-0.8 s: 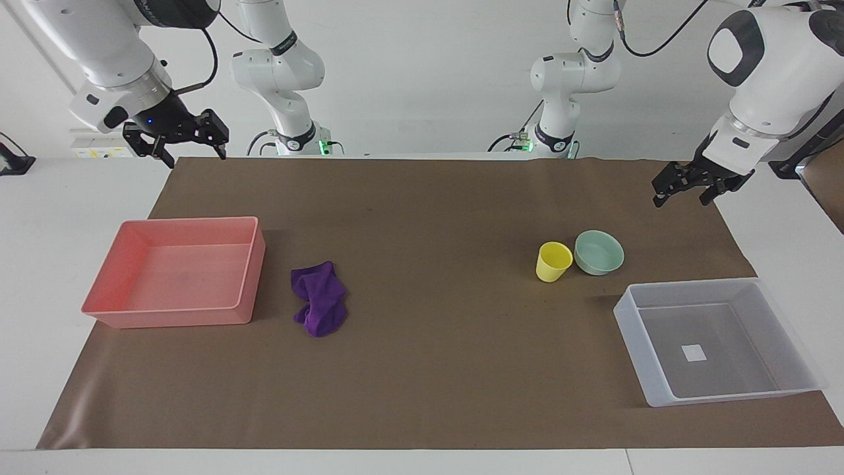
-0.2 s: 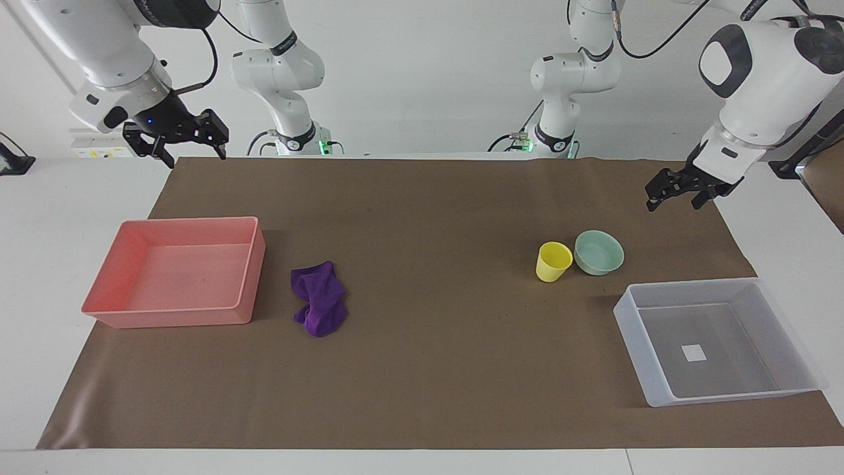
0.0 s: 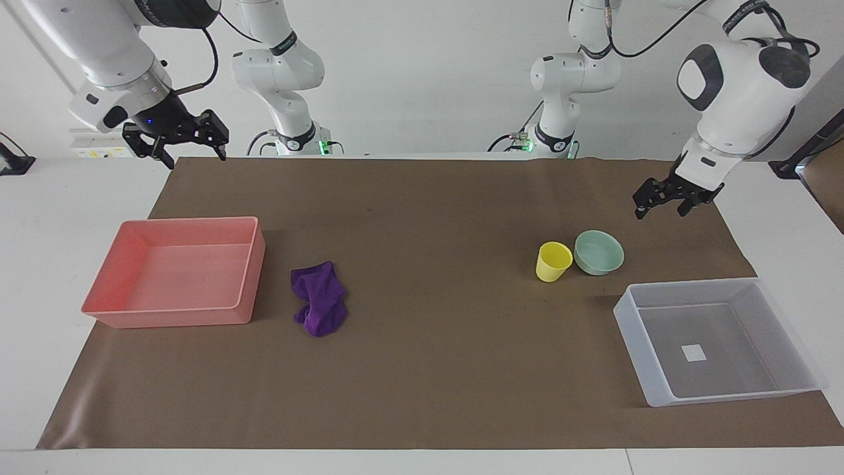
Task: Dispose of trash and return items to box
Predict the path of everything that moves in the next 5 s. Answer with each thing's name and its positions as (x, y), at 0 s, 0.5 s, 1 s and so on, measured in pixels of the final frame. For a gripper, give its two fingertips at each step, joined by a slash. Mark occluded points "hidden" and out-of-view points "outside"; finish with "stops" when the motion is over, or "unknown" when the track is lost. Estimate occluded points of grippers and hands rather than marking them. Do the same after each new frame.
purple cloth: (319, 298) (319, 298) (319, 298) (318, 300) (318, 302) (308, 288) (251, 251) (194, 236) (174, 249) (185, 267) (190, 273)
pale green bowl: (599, 252) (599, 252) (591, 253) (613, 240) (653, 247) (684, 325) (684, 339) stops
robot's left gripper: (641, 216)/(680, 213) (604, 239)/(635, 234) (603, 249)/(611, 247) (613, 237)/(615, 237) (673, 234)/(674, 234) (708, 319)/(710, 318) (702, 334)/(718, 328) (659, 251)/(693, 242) (565, 245)/(595, 235) (565, 255)/(586, 246) (575, 257)/(575, 257)
robot's right gripper: (174, 166)/(222, 158) (234, 222)/(280, 214) (279, 290)/(320, 282) (298, 303)/(329, 296) (316, 301)/(319, 300) (307, 280)/(310, 279) (265, 241)/(268, 240) (175, 225)/(178, 225) (173, 247)/(175, 247) (166, 255)/(181, 255) (169, 254)/(206, 250)

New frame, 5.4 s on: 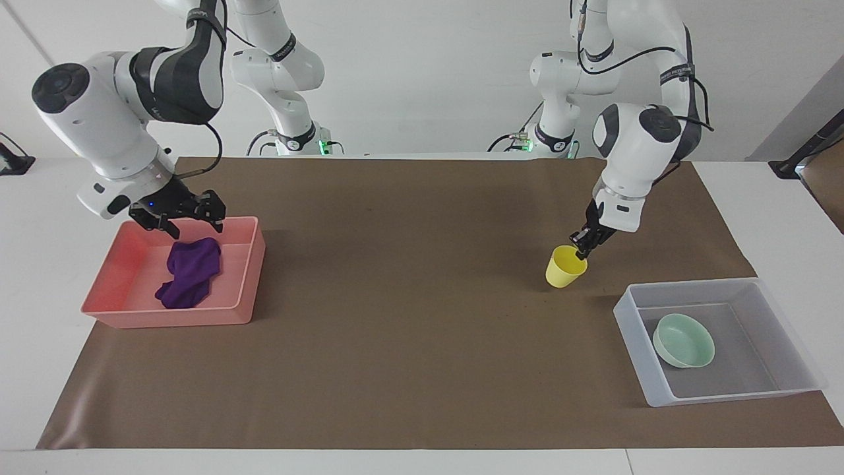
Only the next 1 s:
yellow cup: (566, 267) (672, 287) (692, 320)
robot's left gripper: (582, 258)/(582, 258) (698, 271)/(698, 270) (711, 311)/(712, 311)
robot's right gripper: (179, 235)/(219, 229) (171, 182)/(213, 176) (185, 169)/(233, 160)

